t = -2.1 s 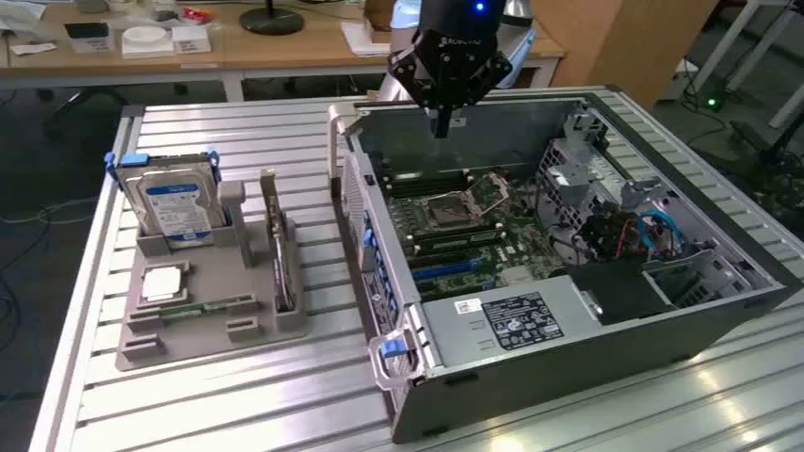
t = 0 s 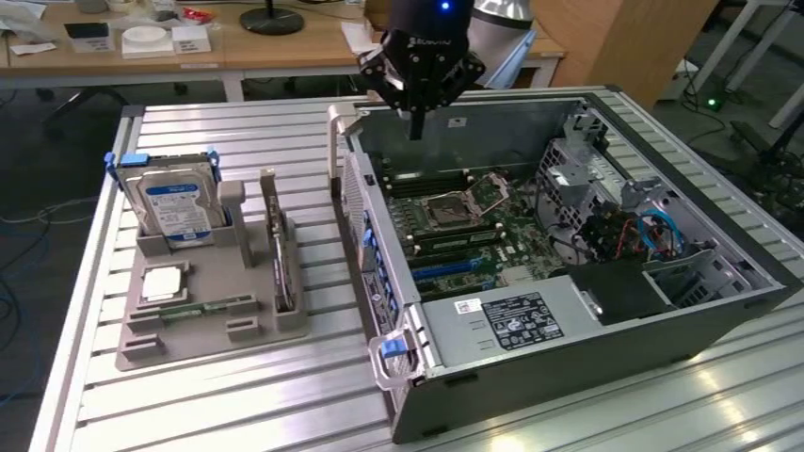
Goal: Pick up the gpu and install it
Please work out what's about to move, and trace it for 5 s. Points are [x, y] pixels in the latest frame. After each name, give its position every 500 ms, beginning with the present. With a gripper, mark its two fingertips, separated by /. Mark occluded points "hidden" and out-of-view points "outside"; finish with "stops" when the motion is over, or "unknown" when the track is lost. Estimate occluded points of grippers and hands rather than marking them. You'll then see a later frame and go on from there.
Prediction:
gripper: [413, 136]/[413, 136] [403, 137]/[402, 137] [393, 138]/[392, 138] [384, 139]/[383, 139] [374, 140]/[374, 140] [364, 141]/[364, 141] [354, 142]/[353, 142] [342, 143]/[342, 143] [329, 144]/[329, 144] [316, 145]/[316, 145] [304, 146]/[303, 146]

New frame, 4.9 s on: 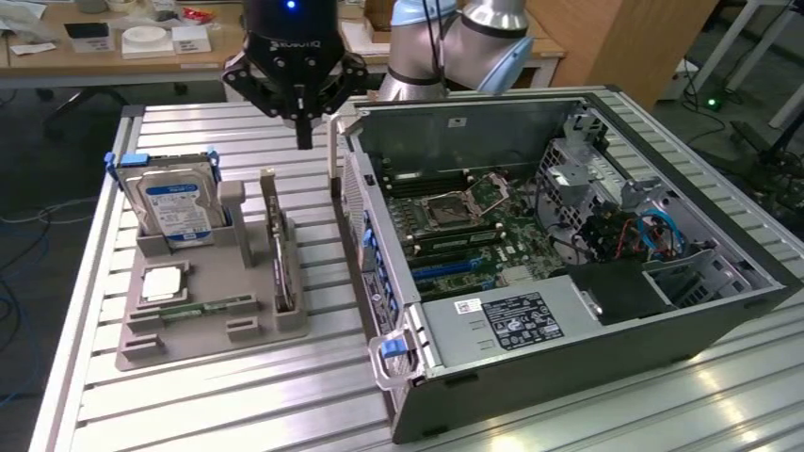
gripper: [306, 146]/[306, 146] [294, 147]/[293, 147] [281, 148]/[280, 148] [268, 150]/[268, 150] [255, 151]/[254, 151] [245, 152]/[244, 152] [245, 152]/[244, 152] [245, 152]/[244, 152] [245, 152]/[244, 152] [254, 151]/[235, 152] [264, 150]/[225, 152]

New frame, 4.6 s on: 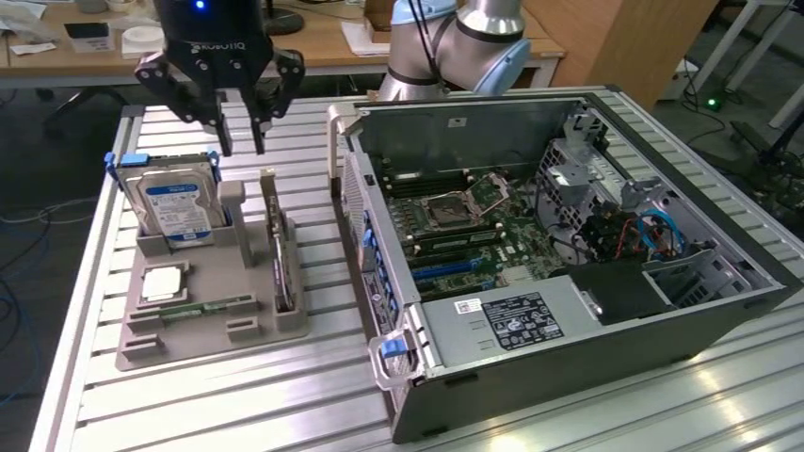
gripper: [257, 151]/[232, 152] [264, 150]/[225, 152] [272, 151]/[216, 156] [275, 158]/[219, 163] [277, 164]/[223, 169] [279, 171]/[225, 176] [280, 177]/[228, 182] [282, 183]/[230, 189] [283, 189]/[232, 195] [284, 195]/[233, 200] [285, 202]/[235, 208]

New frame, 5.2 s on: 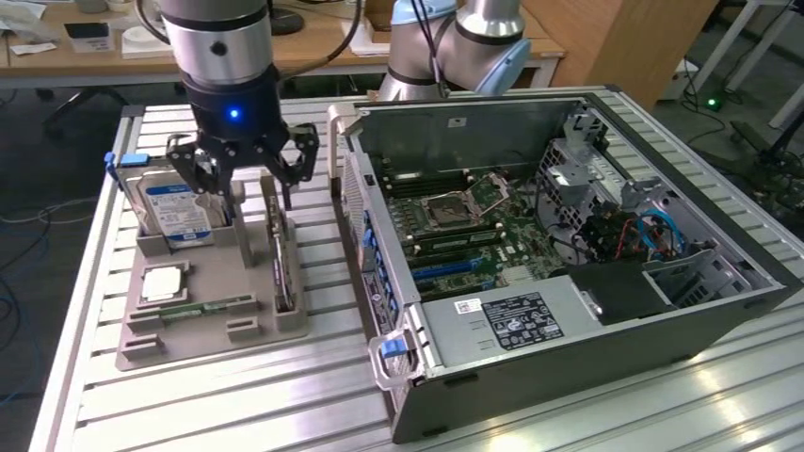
gripper: [285, 206]/[236, 212] [287, 214]/[237, 220] [288, 222]/[239, 229] [290, 229]/[241, 235] [291, 234]/[244, 240] [293, 238]/[246, 245] [294, 243]/[248, 250] [296, 247]/[250, 254] [297, 252]/[252, 259] [298, 256]/[254, 263] [300, 260]/[256, 267]

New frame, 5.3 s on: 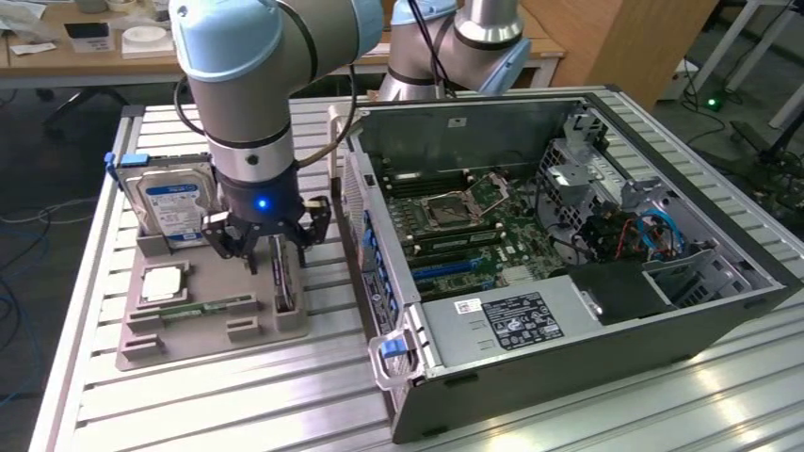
graphics card: [278, 247] [278, 247] [278, 247] [278, 247] [278, 247] [278, 247] [278, 247] [278, 247] [276, 244] [275, 236] [273, 227]
gripper: [300, 262]/[257, 269] [300, 262]/[257, 269] [295, 264]/[262, 269] [291, 265]/[267, 269] [290, 265]/[268, 269] [287, 266]/[273, 268] [287, 266]/[273, 268] [287, 266]/[273, 268] [286, 261]/[272, 263] [285, 253]/[270, 255] [284, 244]/[269, 246]

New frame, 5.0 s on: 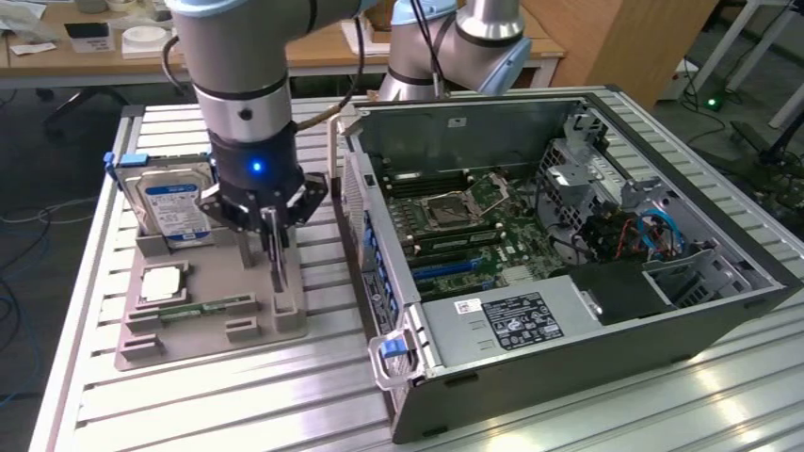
graphics card: [273, 227] [271, 216] [268, 205] [266, 191] [264, 178] [267, 166] [270, 154] [273, 142] [280, 131] [307, 129] [336, 127]
gripper: [284, 244]/[269, 246] [282, 232]/[266, 235] [280, 220]/[264, 222] [278, 206]/[261, 208] [276, 191]/[258, 193] [273, 175]/[255, 177] [271, 158]/[252, 159] [270, 144]/[251, 146] [290, 141]/[272, 143] [313, 139]/[296, 141] [336, 138]/[318, 139]

